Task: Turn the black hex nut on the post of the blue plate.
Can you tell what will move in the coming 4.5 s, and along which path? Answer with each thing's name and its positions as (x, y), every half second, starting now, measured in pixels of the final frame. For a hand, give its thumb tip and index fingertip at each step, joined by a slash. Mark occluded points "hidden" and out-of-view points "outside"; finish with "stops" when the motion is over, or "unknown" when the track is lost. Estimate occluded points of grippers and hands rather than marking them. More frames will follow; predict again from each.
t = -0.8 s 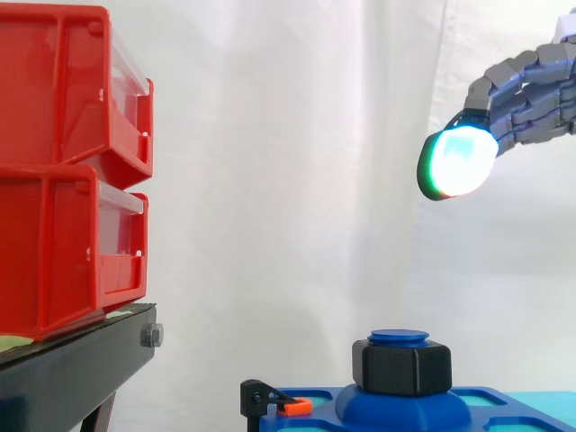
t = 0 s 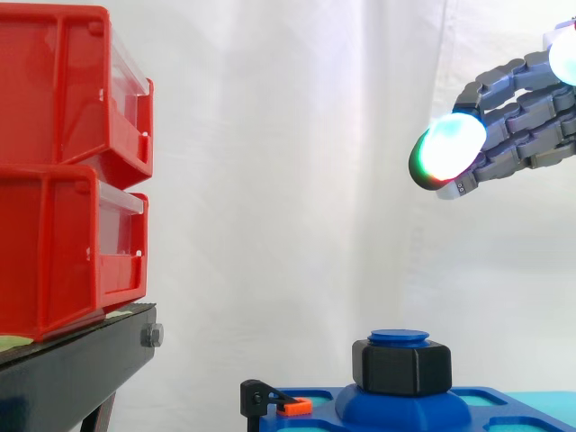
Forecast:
five-fingered robot hand: (569, 54)/(427, 177) (565, 45)/(425, 177) (561, 34)/(425, 177) stops

